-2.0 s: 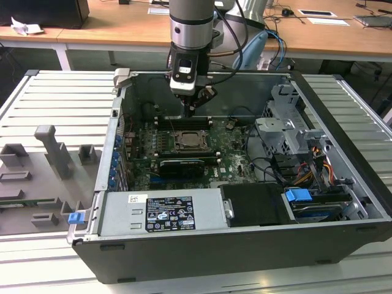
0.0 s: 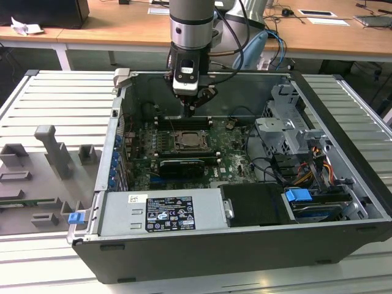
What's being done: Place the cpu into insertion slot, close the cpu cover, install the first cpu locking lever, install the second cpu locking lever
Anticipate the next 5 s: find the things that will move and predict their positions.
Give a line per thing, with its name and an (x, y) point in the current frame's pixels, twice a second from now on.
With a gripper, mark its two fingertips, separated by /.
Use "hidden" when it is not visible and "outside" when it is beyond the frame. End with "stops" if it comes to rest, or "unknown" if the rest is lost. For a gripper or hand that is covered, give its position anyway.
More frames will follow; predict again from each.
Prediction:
gripper: (189, 119)/(189, 118) (189, 118)/(189, 118) (189, 118)/(188, 118) (188, 118)/(188, 118) (187, 118)/(187, 118) (187, 118)/(187, 118) (186, 118)/(186, 118) (182, 118)/(181, 118) (173, 119)/(173, 119) (167, 120)/(167, 120) (162, 121)/(162, 121)

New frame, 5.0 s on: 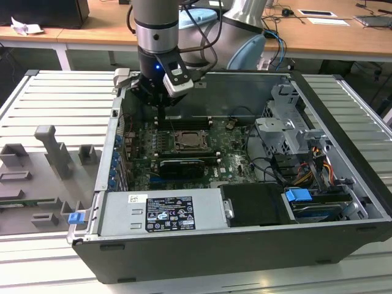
metal cpu locking lever: (172, 126) (172, 126) (172, 126) (178, 126) (187, 126) stops
gripper: (162, 121)/(162, 121) (161, 119)/(161, 119) (163, 117)/(162, 117) (173, 117)/(173, 117) (180, 118)/(180, 118) (182, 119)/(182, 119) (185, 122)/(185, 122) (186, 124)/(186, 124) (188, 124)/(188, 124) (190, 125)/(190, 125) (192, 126)/(192, 126)

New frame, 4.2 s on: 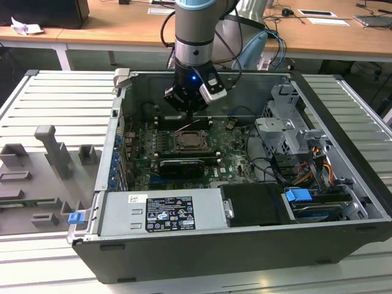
gripper: (189, 124)/(189, 124) (191, 125)/(191, 125) (193, 126)/(193, 126) (195, 128)/(194, 128) (194, 129)/(194, 129) (195, 130)/(194, 130) (195, 131)/(195, 131) (195, 131)/(195, 131) (195, 132)/(195, 132) (195, 130)/(195, 130) (195, 129)/(195, 129)

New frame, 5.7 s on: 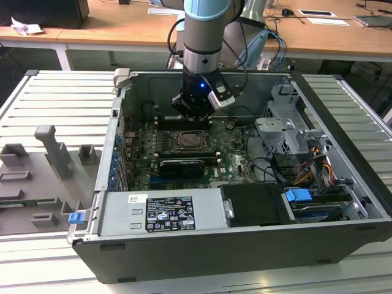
gripper: (195, 130)/(195, 130) (196, 130)/(195, 130) (196, 131)/(195, 131) (196, 131)/(196, 131) (196, 132)/(196, 132) (196, 132)/(196, 132) (197, 129)/(197, 129) (198, 132)/(198, 132) (198, 135)/(198, 135) (199, 138)/(198, 138) (199, 143)/(199, 143)

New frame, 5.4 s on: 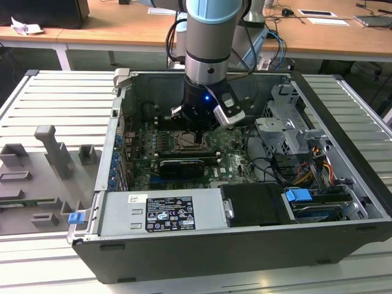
metal cpu locking lever: (190, 143) (190, 143) (190, 145) (190, 147) (190, 148) stops
gripper: (198, 144)/(198, 144) (194, 147)/(194, 147) (187, 149)/(187, 149) (184, 152)/(184, 152) (184, 150)/(183, 150) (181, 153)/(181, 153) (177, 153)/(177, 153) stops

